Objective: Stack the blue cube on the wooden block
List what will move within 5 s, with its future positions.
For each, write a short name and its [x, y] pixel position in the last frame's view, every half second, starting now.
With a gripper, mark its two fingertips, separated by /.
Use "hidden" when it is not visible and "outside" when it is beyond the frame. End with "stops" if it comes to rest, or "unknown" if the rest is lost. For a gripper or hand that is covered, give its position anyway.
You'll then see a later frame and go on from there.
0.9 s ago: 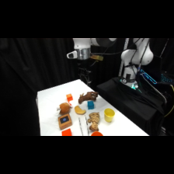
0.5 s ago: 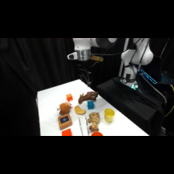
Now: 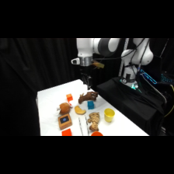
blue cube: [91, 105] [91, 105] [91, 105] [91, 105] [91, 105] [91, 105] [90, 105] [90, 104] [88, 102] [87, 101] [85, 100]
gripper: [85, 84]/[89, 89] [87, 89]/[90, 95] [88, 94]/[90, 100] [89, 98]/[92, 104] [91, 101]/[93, 108] [92, 103]/[94, 110] [92, 105]/[93, 109] [90, 103]/[91, 108] [94, 100]/[96, 105] [93, 98]/[96, 103] [87, 98]/[90, 103]

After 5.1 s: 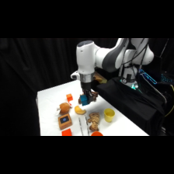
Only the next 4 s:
blue cube: [85, 100] [76, 104] [72, 108] [68, 113] [65, 117] stops
gripper: [86, 98]/[89, 103] [78, 102]/[80, 107] [69, 106]/[71, 112] [68, 111]/[69, 116] [68, 113]/[69, 119] [67, 115]/[69, 121] [65, 111]/[67, 121] [63, 102]/[65, 112] [63, 91]/[65, 99]

